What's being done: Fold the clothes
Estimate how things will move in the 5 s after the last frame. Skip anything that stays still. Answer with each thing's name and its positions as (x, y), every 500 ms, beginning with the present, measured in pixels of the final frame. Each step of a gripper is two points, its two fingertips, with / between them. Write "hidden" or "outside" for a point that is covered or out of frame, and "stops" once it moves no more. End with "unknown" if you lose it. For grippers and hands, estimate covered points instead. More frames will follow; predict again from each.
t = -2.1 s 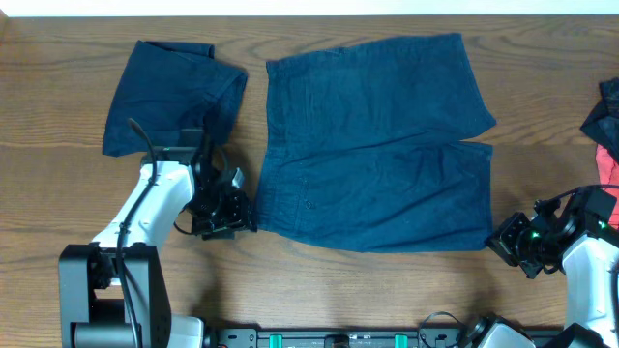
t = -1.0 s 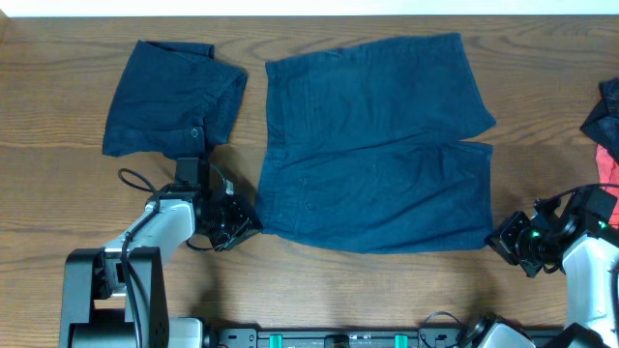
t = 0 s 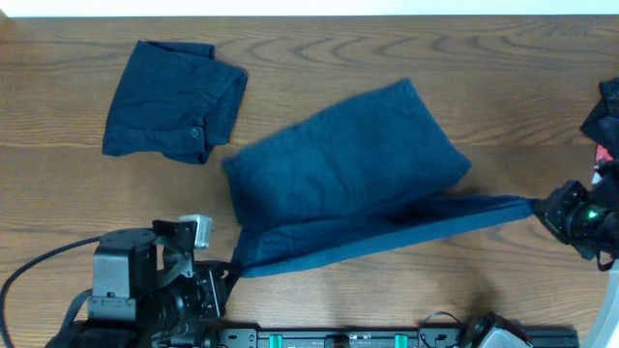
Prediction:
dark blue shorts: (353, 183) (369, 179) (382, 176) (385, 176) (386, 176) (385, 170) (379, 165) (376, 168) (376, 169) (375, 172) (373, 180)
robot's left gripper: (237, 270)/(238, 270) (225, 241)/(226, 241) (235, 211)/(240, 210) (292, 232)/(314, 232) (307, 250)/(308, 250) (292, 247)/(293, 247) (271, 229)/(272, 229) (267, 220)/(268, 220) (242, 213)/(287, 225) (267, 204)/(286, 209) (253, 211)/(261, 213)
robot's right gripper: (537, 205)/(537, 205) (552, 150)/(552, 150) (497, 118)/(497, 118) (496, 120)/(496, 120) (499, 111)/(499, 111) (495, 66)/(495, 66) (446, 49)/(446, 49) (434, 61)/(434, 61) (421, 66)/(434, 73) (443, 134)/(445, 135) (453, 177)/(453, 177)

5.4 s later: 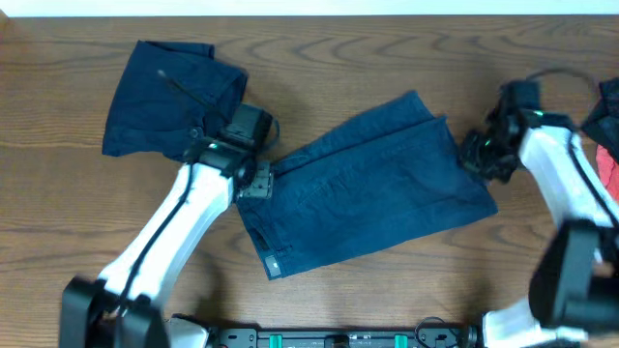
dark blue shorts: (370, 187) (370, 187) (370, 186) (370, 183) (372, 179) stops
robot's left gripper: (226, 176)/(261, 180) (245, 195)/(283, 197) (242, 193)/(284, 195) (241, 200)/(282, 202) (254, 206)/(279, 208) (259, 206)/(260, 206) (259, 204)/(260, 204) (245, 203)/(272, 208) (280, 189)/(293, 190) (279, 208)/(286, 209) (253, 148)/(269, 148)
robot's right gripper: (459, 159)/(466, 163) (443, 103)/(469, 112) (431, 118)/(435, 120) (436, 99)/(436, 99) (432, 88)/(432, 88) (430, 86)/(444, 90) (421, 105)/(421, 105) (395, 96)/(395, 96) (439, 160)/(439, 160) (458, 183)/(458, 183) (454, 196)/(454, 196)

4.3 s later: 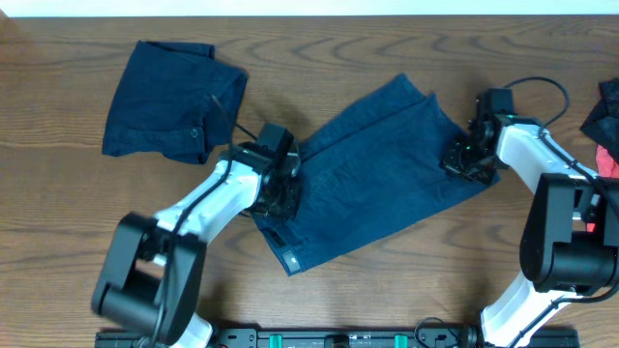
dark blue shorts: (373, 175) (374, 174) (374, 174) (374, 173) (372, 175) (371, 180) (369, 184) (369, 184) (366, 190) stops
robot's left gripper: (283, 211)/(289, 212) (269, 173)/(277, 174) (276, 151)/(290, 151) (301, 229)/(307, 229) (283, 239)/(289, 238) (276, 201)/(280, 201) (306, 198)/(310, 198) (299, 229)/(303, 229) (295, 225)/(305, 225) (242, 197)/(282, 199) (219, 211)/(258, 202)
robot's right gripper: (451, 175)/(451, 175) (452, 192)/(452, 192) (454, 162)/(454, 162) (399, 212)/(399, 212) (464, 203)/(464, 203) (462, 175)/(462, 175) (373, 174)/(373, 174) (422, 147)/(422, 147) (459, 156)/(459, 156) (404, 200)/(404, 200) (407, 206)/(407, 206)

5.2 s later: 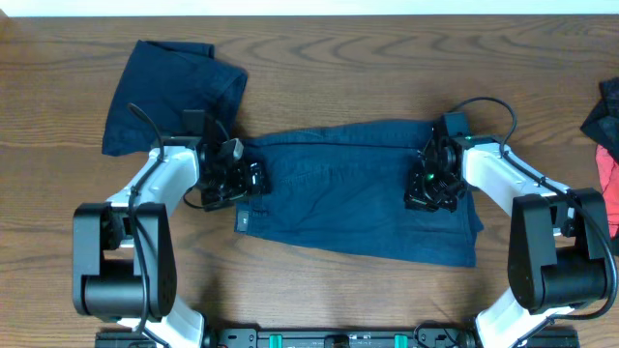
dark blue shorts: (366, 190) (368, 190) (348, 199) (294, 193) (312, 197) (316, 198) (316, 198) (316, 198) (316, 198) (316, 198) (323, 202)
robot's left gripper: (235, 201)/(270, 191) (275, 194)/(279, 192) (250, 202)/(251, 201) (250, 165)/(251, 165) (316, 183)/(324, 183) (314, 199)/(355, 202) (268, 172)/(300, 172) (314, 226)/(328, 227) (323, 265)/(330, 266) (322, 248)/(334, 248) (291, 211)/(308, 211)
robot's right gripper: (407, 206)/(407, 206) (407, 204)/(407, 204) (418, 207)/(418, 207) (427, 188)/(427, 188) (427, 188)/(427, 188) (427, 188)/(427, 188) (364, 181)/(388, 177) (378, 182)/(378, 182) (372, 177)/(385, 177) (346, 213)/(356, 212) (379, 249)/(379, 249)

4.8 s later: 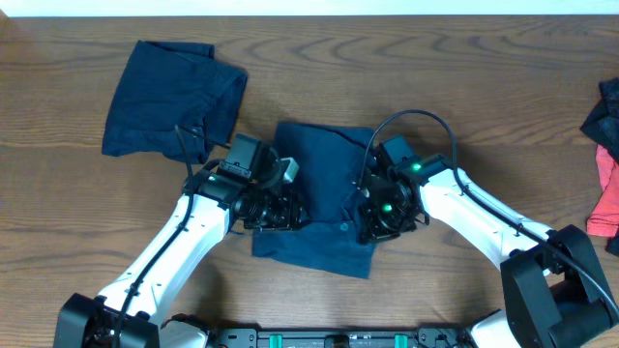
dark blue shorts: (318, 199) (330, 206) (338, 211) (339, 211) (340, 209) (342, 203) (342, 203) (342, 203) (366, 207) (389, 211) (376, 203)
robot's left gripper: (295, 220)/(311, 220) (290, 221)/(307, 220) (295, 220)/(310, 219) (295, 219)/(317, 217) (295, 219)/(319, 216) (297, 215)/(330, 212) (287, 228)/(317, 228) (310, 248)/(311, 248) (289, 238)/(291, 238) (290, 192)/(300, 190) (331, 242)/(334, 242)
robot's right gripper: (363, 240)/(363, 240) (387, 250)/(387, 250) (399, 245)/(401, 245) (370, 214)/(380, 214) (356, 210)/(356, 210) (379, 187)/(385, 186) (377, 185)/(378, 184) (371, 167)/(371, 167) (433, 205)/(433, 205) (427, 173)/(428, 173) (427, 172)/(427, 172)

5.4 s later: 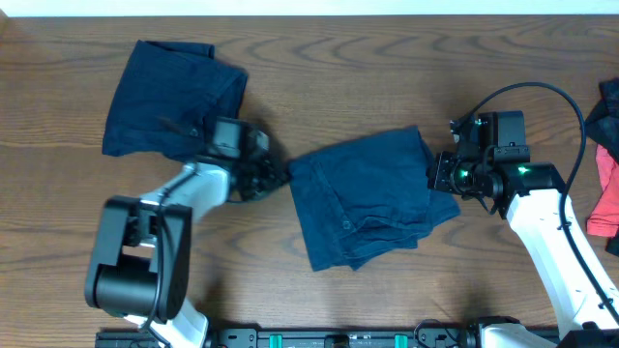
dark blue shorts: (367, 196) (368, 196) (372, 196) (325, 157) (243, 92) (194, 80) (169, 94) (158, 77) (177, 73) (172, 88) (168, 97)
robot's left gripper: (281, 180)/(288, 175) (282, 207)/(308, 193) (320, 212)/(348, 199) (338, 205)/(339, 204) (269, 104)/(270, 104) (156, 70)/(156, 70) (169, 96)/(169, 95) (137, 24)/(137, 24) (171, 40)/(171, 39) (163, 102)/(164, 94) (125, 139)/(133, 126)
robot's right gripper: (427, 172)/(427, 172) (407, 190)/(407, 190) (400, 195)/(400, 195) (399, 196)/(399, 196) (421, 165)/(421, 165) (425, 168)/(425, 168) (425, 172)/(425, 172) (425, 172)/(425, 172) (425, 176)/(425, 176) stops

